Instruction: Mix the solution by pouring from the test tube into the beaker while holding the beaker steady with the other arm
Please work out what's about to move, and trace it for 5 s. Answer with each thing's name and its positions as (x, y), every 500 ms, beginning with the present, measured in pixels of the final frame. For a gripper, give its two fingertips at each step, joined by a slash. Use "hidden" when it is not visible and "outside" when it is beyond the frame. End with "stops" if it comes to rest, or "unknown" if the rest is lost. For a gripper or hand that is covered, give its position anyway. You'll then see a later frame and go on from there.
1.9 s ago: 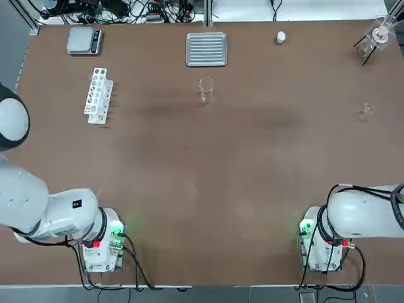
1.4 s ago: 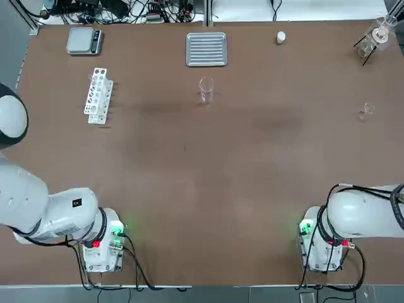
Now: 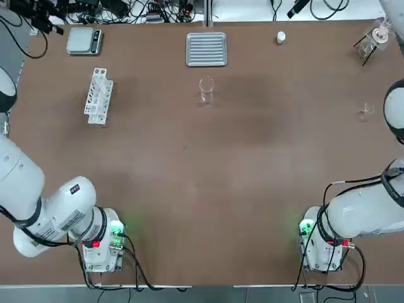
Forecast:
left gripper: (63, 33)/(66, 18) (70, 53)/(74, 37) (76, 73)/(82, 56) (84, 88)/(90, 72) (90, 90)/(95, 76) (93, 89)/(97, 77) (95, 88)/(98, 78) (96, 87)/(99, 79) stops
right gripper: (288, 17)/(294, 3) (270, 42)/(274, 26) (251, 67)/(254, 49) (234, 88)/(236, 70) (226, 96)/(228, 78) (219, 102)/(222, 84) (215, 104)/(218, 86) (214, 101)/(217, 84) (213, 100)/(216, 83) stops

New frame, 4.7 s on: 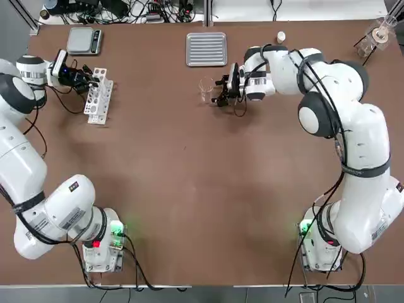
left gripper: (98, 86)/(100, 81) (97, 85)/(98, 79) (95, 83)/(97, 78) (94, 82)/(96, 77) (93, 80)/(95, 75) (93, 79)/(95, 73) (92, 77)/(94, 72) (91, 76)/(93, 71) stops
right gripper: (211, 100)/(215, 83) (210, 101)/(213, 84) (209, 102)/(213, 85) (208, 103)/(212, 85) (207, 104)/(211, 87) (206, 104)/(210, 87) (206, 104)/(209, 87) (205, 104)/(209, 88) stops

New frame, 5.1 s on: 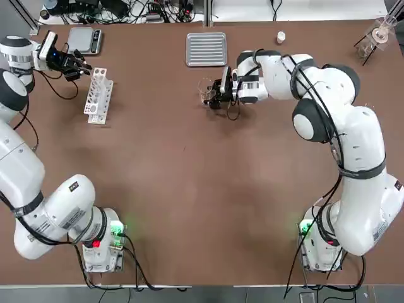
clear glass test tube: (93, 78) (93, 76) (93, 73) (93, 69) (96, 64) (111, 58) (126, 52) (139, 56) (160, 61) (169, 66) (175, 70)
left gripper: (90, 74)/(92, 68) (90, 73)/(92, 67) (91, 69)/(93, 63) (91, 65)/(94, 59) (96, 60)/(98, 54) (114, 54)/(116, 49) (132, 48)/(135, 43) (149, 54)/(152, 49) (169, 61)/(172, 55) (179, 66)/(181, 61) (185, 72)/(187, 67)

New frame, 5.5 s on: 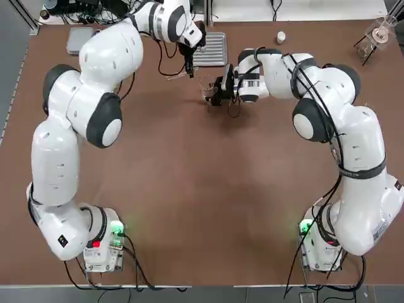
clear glass test tube: (181, 74) (183, 74) (186, 74) (188, 74) (188, 72) (190, 70) (192, 68) (193, 67) (195, 66) (198, 67) (201, 68)
left gripper: (191, 77)/(193, 72) (194, 78)/(195, 73) (196, 79)/(197, 74) (197, 80)/(198, 75) (197, 78)/(198, 74) (197, 77)/(200, 73) (198, 78)/(201, 73) (198, 78)/(202, 73) (199, 77)/(203, 73) (200, 77)/(205, 74) (203, 79)/(208, 76)

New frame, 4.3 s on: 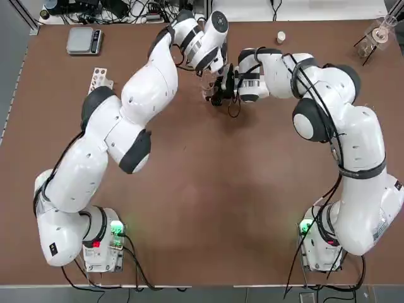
clear glass test tube: (196, 66) (199, 68) (202, 69) (201, 68) (195, 64) (181, 49) (167, 37) (146, 35) (125, 44) (114, 59) (102, 70)
left gripper: (199, 76)/(205, 73) (202, 78)/(207, 75) (204, 79)/(209, 76) (203, 78)/(208, 76) (199, 74)/(204, 70) (191, 54)/(193, 49) (179, 38)/(180, 33) (155, 34)/(157, 28) (129, 41)/(133, 35) (115, 55)/(119, 50) (101, 66)/(105, 61)
right gripper: (206, 98)/(209, 87) (206, 98)/(209, 87) (206, 98)/(209, 87) (206, 98)/(209, 87) (206, 98)/(209, 87) (206, 98)/(209, 87) (206, 98)/(210, 86) (207, 98)/(210, 85) (207, 99)/(212, 83) (208, 98)/(213, 82) (210, 97)/(215, 80)

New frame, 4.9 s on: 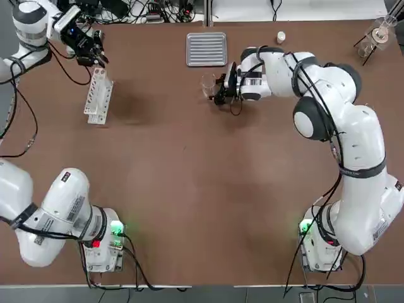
clear glass test tube: (105, 71) (93, 69) (89, 66) (90, 66) (91, 69) (92, 71) (92, 72) (92, 72) (93, 74) stops
left gripper: (104, 67)/(108, 61) (90, 64)/(93, 58) (85, 59)/(87, 54) (86, 60)/(89, 55) (87, 63)/(90, 58) (88, 65)/(91, 59) (88, 66)/(91, 61) (88, 66)/(91, 61) (88, 69)/(91, 64) stops
right gripper: (209, 98)/(215, 81) (213, 93)/(218, 76) (217, 86)/(223, 70) (222, 79)/(228, 62) (227, 72)/(233, 56) (232, 66)/(238, 50) (235, 56)/(244, 44) (239, 43)/(246, 34) (242, 36)/(247, 28) (248, 28)/(251, 18) (253, 19)/(256, 8)

